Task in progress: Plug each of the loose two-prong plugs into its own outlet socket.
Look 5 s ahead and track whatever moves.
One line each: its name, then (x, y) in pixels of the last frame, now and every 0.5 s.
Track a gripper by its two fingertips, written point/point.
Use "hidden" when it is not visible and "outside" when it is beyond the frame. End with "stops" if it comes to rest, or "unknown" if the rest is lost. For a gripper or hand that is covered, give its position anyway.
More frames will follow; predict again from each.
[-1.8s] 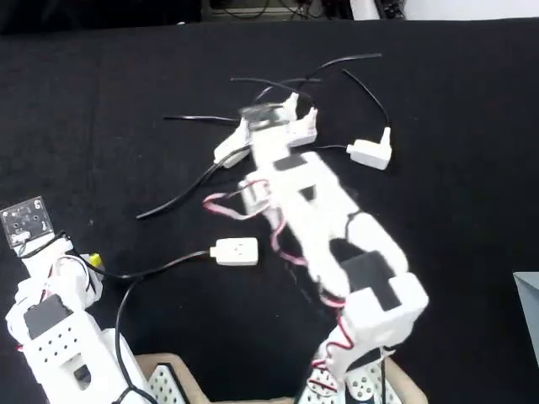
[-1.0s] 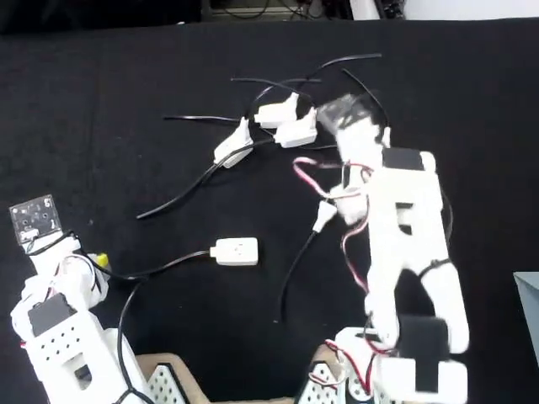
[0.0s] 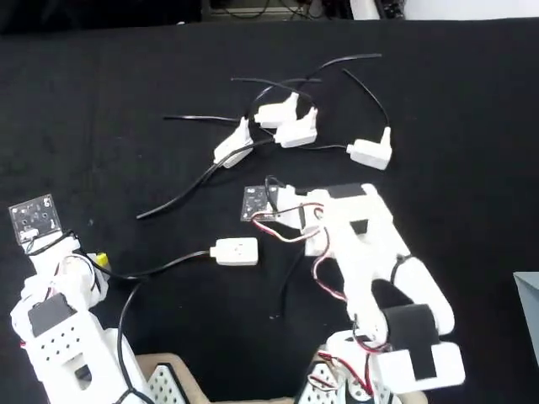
white two-prong plug with black cord: hidden hidden hidden hidden hidden hidden (286, 219) hidden (293, 214) (282, 207) (254, 207)
left gripper: (103, 256)/(95, 256) (103, 256)/(95, 256) (103, 256)/(95, 256) (103, 256)/(95, 256) (103, 256)/(95, 256) (103, 256)/(95, 256) (103, 256)/(95, 256) (103, 256)/(95, 256) (105, 257)/(97, 257) (112, 241)/(103, 242) (104, 200)/(94, 200)
right gripper: (314, 241)/(319, 221) (316, 241)/(320, 226) (315, 238)/(322, 227) (311, 225)/(320, 214) (290, 219)/(299, 210) (281, 223)/(291, 213) (287, 225)/(296, 215) (292, 224)/(302, 214) (291, 221)/(301, 210) (279, 215)/(291, 207) (245, 212)/(261, 203)

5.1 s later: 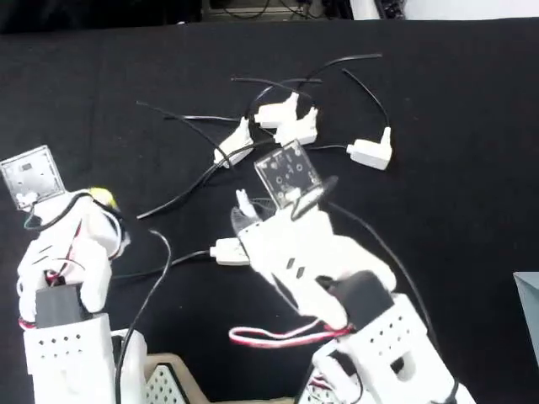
white two-prong plug with black cord: (247, 207) (227, 221) (217, 245) (227, 258) hidden hidden hidden hidden (323, 199) (329, 198) (332, 197)
left gripper: (101, 190)/(91, 190) (159, 189)/(152, 190) (197, 210)/(190, 208) (214, 225)/(210, 221) (223, 233)/(219, 229) (228, 238)/(224, 234) (219, 235)/(214, 230) (217, 259)/(210, 249) (219, 284)/(207, 263) (239, 268)/(226, 240) (247, 258)/(235, 231)
right gripper: (237, 211)/(254, 202) (216, 223)/(232, 211) (210, 251)/(219, 235) (219, 261)/(228, 245) (223, 265)/(232, 250) (227, 268)/(235, 253) (234, 259)/(244, 246) (273, 224)/(286, 217) (312, 192)/(328, 190) (317, 191)/(333, 189) (320, 190)/(336, 188)

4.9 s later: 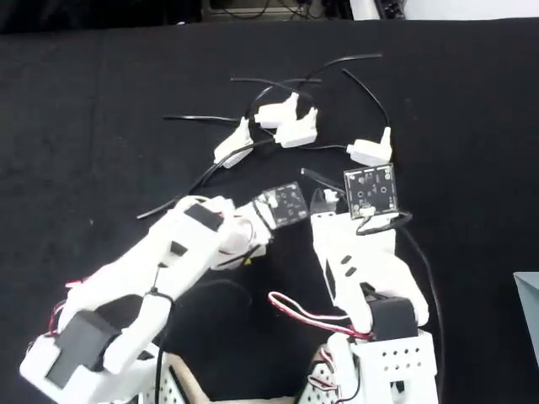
white two-prong plug with black cord: (331, 197) (334, 195) (331, 195) (329, 195) (328, 195) (328, 195) (328, 195) (323, 196) stops
white outlet socket with black cord: (243, 247) hidden (245, 219) (241, 217) (238, 216) (227, 231) (220, 242) (214, 244) (208, 245) (203, 243) (200, 243)
left gripper: (248, 262)/(236, 234) (244, 242)/(232, 217) (246, 235)/(233, 211) (246, 229)/(232, 208) (245, 225)/(232, 208) (241, 237)/(221, 219) (237, 255)/(213, 235) (226, 249)/(206, 232) (215, 242)/(198, 229) (216, 235)/(193, 225) (213, 247)/(190, 233)
right gripper: (319, 190)/(335, 189) (322, 189)/(338, 187) (319, 189)/(335, 187) (317, 189)/(333, 187) (316, 189)/(332, 187) (316, 189)/(332, 187) (316, 189)/(332, 187) (311, 190)/(327, 188) stops

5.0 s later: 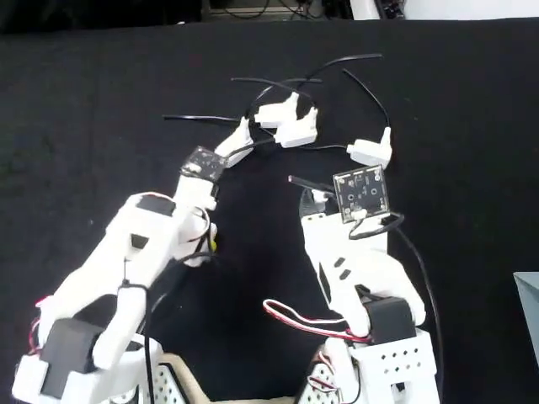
white two-prong plug with black cord: (319, 197) (319, 197) (319, 197) (308, 199) (273, 203) (225, 206) (216, 217) (209, 224) (210, 226) (212, 227) (212, 222)
left gripper: (213, 247)/(190, 233) (216, 252)/(195, 234) (210, 249)/(189, 235) (171, 246)/(153, 237) (102, 245)/(89, 243) (101, 252)/(91, 251) stops
right gripper: (307, 191)/(323, 189) (307, 191)/(323, 189) (307, 191)/(323, 189) (296, 195)/(312, 191) (261, 202)/(276, 195) (213, 207)/(228, 198) (204, 220)/(218, 210) (197, 226)/(212, 216) stops

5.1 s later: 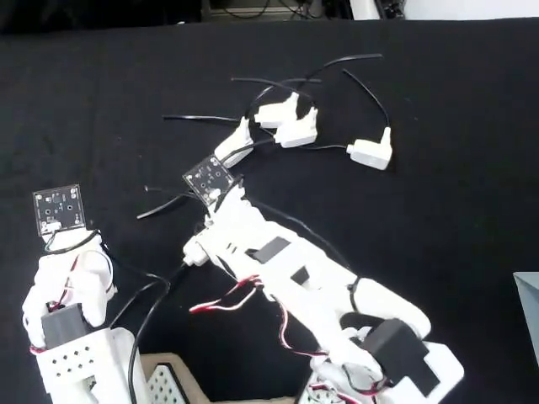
white two-prong plug with black cord: (211, 221) (215, 225) hidden hidden hidden (211, 221) (213, 221) hidden (293, 138) (304, 152) (304, 152)
white outlet socket with black cord: (203, 244) (205, 246) (205, 245) (205, 244) (205, 244) (203, 244) (208, 238) (237, 207) (281, 161) (291, 168) (291, 168)
left gripper: (102, 252)/(92, 252) (102, 252)/(92, 252) (102, 252)/(92, 252) (102, 252)/(92, 252) (102, 252)/(92, 252) (103, 252)/(93, 252) (103, 252)/(93, 252) (104, 252)/(93, 252) (105, 252)/(94, 251) (111, 248)/(98, 248) (114, 245)/(101, 245)
right gripper: (200, 227)/(214, 216) (203, 231)/(217, 221) (206, 233)/(219, 222) (207, 233)/(220, 222) (207, 231)/(220, 220) (206, 228)/(219, 217) (213, 222)/(225, 211) (241, 189)/(254, 180) (285, 142)/(301, 136) (295, 167)/(316, 158) (301, 217)/(318, 211)

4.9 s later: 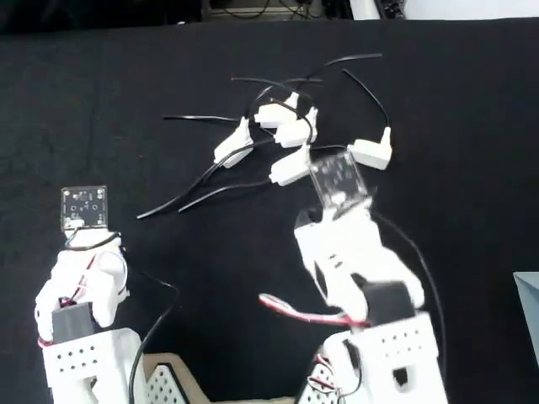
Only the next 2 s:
left gripper: (114, 247)/(101, 247) (114, 236)/(103, 237) (122, 232)/(113, 233) (144, 241)/(135, 241) (157, 247)/(149, 245)
right gripper: (301, 214)/(318, 208) (302, 228)/(316, 224) (303, 245)/(314, 242) (304, 265)/(315, 261) (304, 277)/(315, 273)

